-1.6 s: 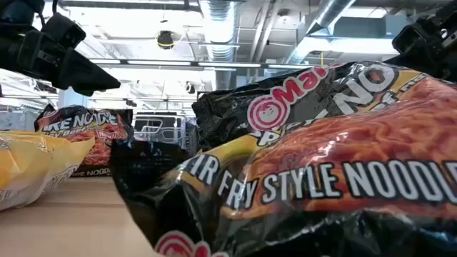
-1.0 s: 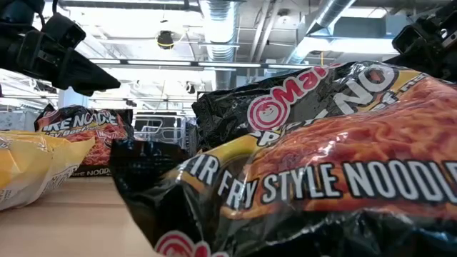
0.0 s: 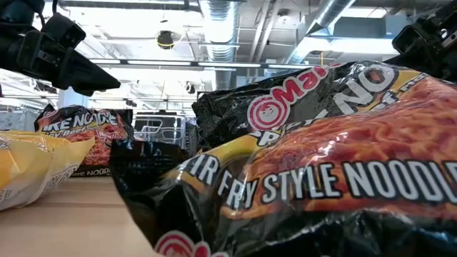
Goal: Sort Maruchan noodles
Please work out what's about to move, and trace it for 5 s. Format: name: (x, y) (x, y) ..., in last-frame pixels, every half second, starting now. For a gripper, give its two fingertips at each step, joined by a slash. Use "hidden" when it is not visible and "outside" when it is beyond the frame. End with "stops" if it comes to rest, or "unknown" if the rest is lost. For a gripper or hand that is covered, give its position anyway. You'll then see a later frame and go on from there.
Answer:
robot's left gripper: (119, 85)/(116, 83) (119, 85)/(116, 83) (119, 86)/(116, 83) (119, 85)/(118, 81) (120, 81)/(118, 76) (125, 67)/(123, 61) (124, 23)/(122, 17) (130, 1)/outside (149, 10)/(149, 5) (145, 15)/(146, 4) (122, 45)/(123, 30)

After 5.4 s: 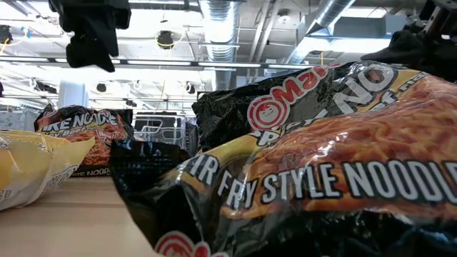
black fire noodle packet: (84, 141) (84, 141) (84, 141) (79, 145) (77, 149) (82, 147) (127, 116) (152, 84) (159, 82) (165, 82) (169, 108)
robot's left gripper: (114, 70)/(116, 56) (104, 99)/(108, 87) (96, 112)/(100, 101) (83, 129)/(85, 120) (80, 134)/(81, 131) (88, 128)/(88, 128) (129, 94)/(129, 94) (153, 60)/(153, 60) (164, 59)/(164, 59) (164, 71)/(164, 71) (168, 98)/(168, 98)
robot's right gripper: (360, 58)/(355, 71) (360, 58)/(355, 71) (360, 59)/(355, 72) (360, 61)/(355, 73) (359, 61)/(355, 74) (357, 63)/(353, 75) (357, 63)/(353, 75) (356, 63)/(353, 75) (356, 63)/(353, 75) (354, 65)/(351, 77) (350, 68)/(349, 80)

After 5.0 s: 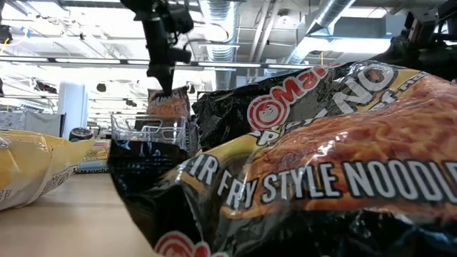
black fire noodle packet: (169, 106) (169, 129) (169, 135) (169, 136) (168, 139) (168, 141) stops
robot's left gripper: (168, 96)/(168, 96) (171, 116)/(171, 116) (172, 120)/(172, 120) (174, 121)/(174, 121) (172, 121)/(172, 121) (173, 121)/(173, 122) (173, 110)/(173, 110) (189, 61)/(189, 60) (195, 27)/(196, 26) (181, 18)/(182, 16) outside
robot's right gripper: (350, 68)/(349, 79) (349, 69)/(348, 80) (349, 66)/(348, 77) (349, 66)/(348, 77) (349, 66)/(348, 78) (349, 66)/(348, 78) (350, 44)/(347, 56) outside/(357, 8) outside outside/(320, 11) (299, 22)/(297, 43)

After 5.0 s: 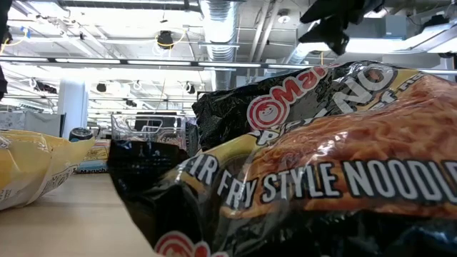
yellow noodle packet: hidden hidden hidden hidden hidden hidden hidden (232, 89) (239, 82) (252, 90) (254, 90)
robot's left gripper: outside (165, 1)/outside (148, 30)/(149, 27) (136, 53)/(137, 51) (134, 57)/(134, 55) (133, 57)/(134, 56) (131, 58)/(132, 56) (130, 58)/(130, 57) (136, 57)/(136, 55) (148, 61)/(149, 60) (146, 68)/(148, 67)
robot's right gripper: (299, 22)/(297, 43) (276, 50)/(275, 69) (264, 79)/(263, 96) (266, 119)/(269, 133) (273, 133)/(276, 141) (276, 136)/(276, 136) (258, 95)/(258, 96) (247, 59)/(247, 60) (248, 62)/(248, 62) (257, 77)/(257, 77) (256, 76)/(256, 76)

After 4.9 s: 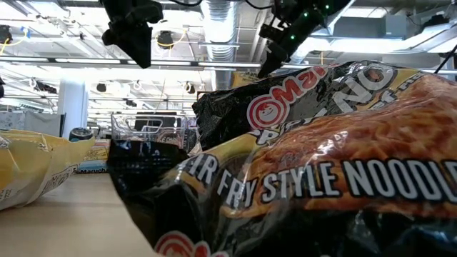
robot's left gripper: (147, 67)/(149, 66) (150, 69)/(153, 68) (150, 69)/(152, 68) (150, 69)/(152, 68) (150, 69)/(152, 68) (149, 70)/(151, 69) (148, 70)/(151, 69) (150, 69)/(152, 67) (141, 54)/(143, 50) (130, 41)/(130, 37) (126, 40)/(126, 36)
robot's right gripper: (257, 76)/(258, 76) (251, 103)/(251, 103) (248, 124)/(248, 124) (247, 125)/(247, 125) (247, 124)/(247, 123) (247, 124)/(247, 123) (244, 111)/(244, 109) (240, 96)/(240, 95) (251, 88)/(252, 89) (287, 81)/(287, 82) (304, 46)/(305, 49)

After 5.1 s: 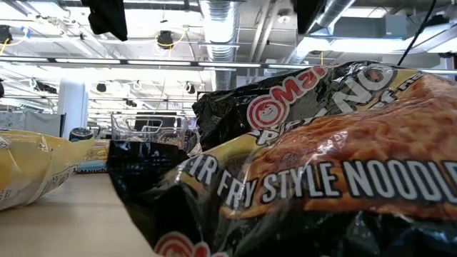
robot's left gripper: (126, 38)/(126, 35) (124, 36)/(123, 32) (123, 36)/(122, 32) (123, 36)/(122, 32) (123, 36)/(122, 32) (122, 37)/(122, 32) (120, 38)/(120, 34) (120, 38)/(119, 34) (118, 42)/(118, 38) stops
robot's right gripper: (304, 31)/(304, 35) outside outside (343, 23)/(347, 28) (320, 36)/(323, 41) (309, 57)/(311, 61) (306, 91)/(307, 94) (297, 91)/(299, 95) (288, 87)/(290, 91) (281, 77)/(283, 81) (280, 76)/(282, 81)

